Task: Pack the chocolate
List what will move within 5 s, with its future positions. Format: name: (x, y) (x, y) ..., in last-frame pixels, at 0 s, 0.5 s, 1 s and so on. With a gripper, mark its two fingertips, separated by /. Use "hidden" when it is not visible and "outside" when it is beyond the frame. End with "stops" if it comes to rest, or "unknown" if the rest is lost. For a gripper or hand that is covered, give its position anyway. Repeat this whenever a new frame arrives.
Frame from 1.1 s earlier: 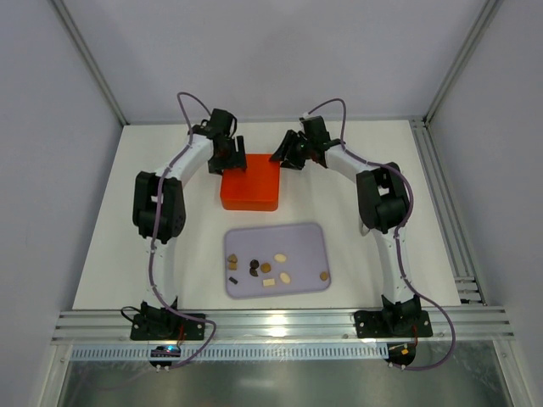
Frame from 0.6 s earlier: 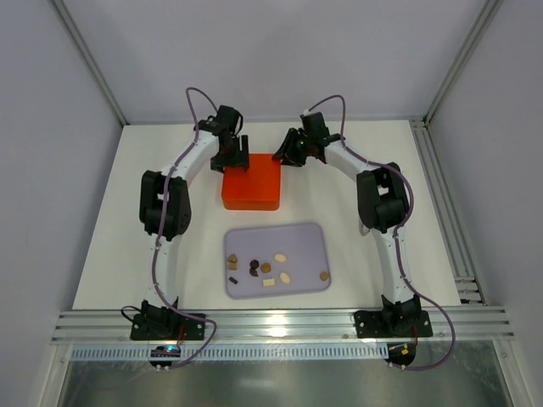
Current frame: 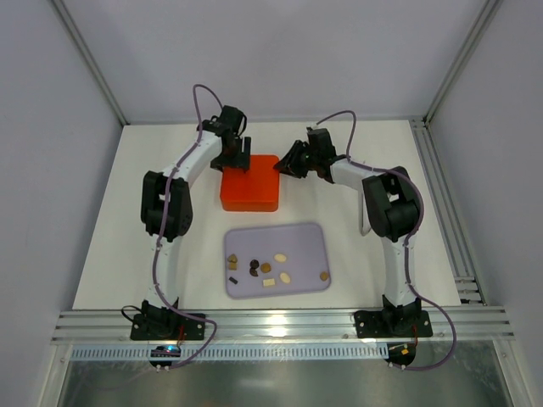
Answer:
orange square box with lid: (249, 183) (247, 186) (240, 191) (242, 186) (246, 183) (248, 182) (249, 181) (249, 181) (249, 180) (246, 179) (244, 180)
robot's left gripper: (224, 174)/(245, 175) (221, 177)/(242, 179) (215, 175)/(239, 180) (223, 168)/(246, 173) (235, 167)/(258, 172) (232, 166)/(256, 169) (213, 185)/(239, 183) (215, 191)/(241, 189) (222, 187)/(247, 186) stops
robot's right gripper: (275, 170)/(279, 173) (273, 173)/(275, 175) (266, 186)/(269, 188) (253, 199)/(257, 201) (249, 201)/(257, 205) (266, 171)/(276, 175) (277, 180)/(291, 186) (275, 179)/(286, 184) (276, 177)/(283, 181) (276, 175)/(282, 179) (274, 173)/(278, 175)

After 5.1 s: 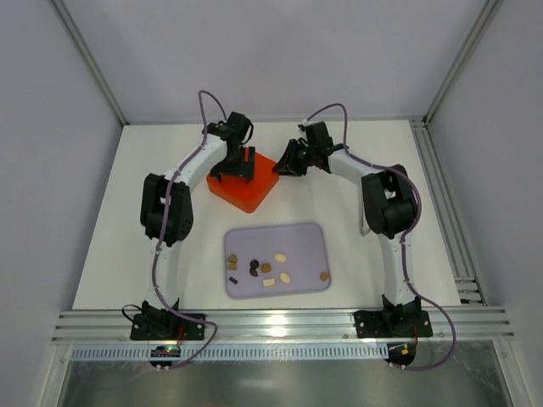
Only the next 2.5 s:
orange square box with lid: (243, 181) (243, 182) (246, 182) (254, 184) (259, 184) (259, 184)
robot's left gripper: (223, 183)/(248, 184) (224, 184)/(249, 185) (228, 185)/(253, 186) (244, 189)/(268, 186) (247, 191)/(271, 186) (221, 169)/(249, 167)
robot's right gripper: (274, 173)/(278, 175) (274, 175)/(277, 177) (278, 175)/(285, 177) (281, 173)/(290, 175) (281, 157)/(294, 160) (306, 155)/(325, 157)

